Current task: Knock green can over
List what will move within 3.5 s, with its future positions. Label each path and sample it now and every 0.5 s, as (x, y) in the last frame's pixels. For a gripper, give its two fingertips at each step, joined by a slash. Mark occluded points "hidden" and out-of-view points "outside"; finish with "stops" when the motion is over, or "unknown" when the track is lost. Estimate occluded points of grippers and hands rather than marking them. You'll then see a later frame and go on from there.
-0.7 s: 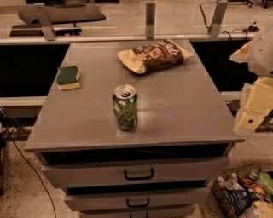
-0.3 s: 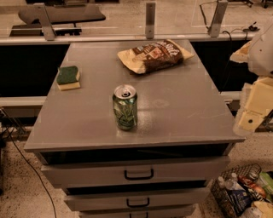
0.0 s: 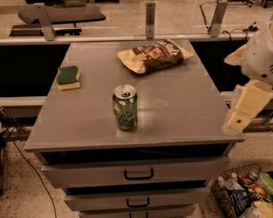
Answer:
green soda can: (125, 107) (125, 107) (124, 106) (123, 105) (121, 103) (113, 90) (105, 80) (101, 78)
robot gripper: (229, 132)/(225, 127) (186, 130)/(183, 126) (159, 125)/(157, 121) (140, 118)/(139, 114) (122, 111)/(122, 107) (103, 95)/(103, 92) (101, 87)/(100, 84) (102, 85)/(102, 82)

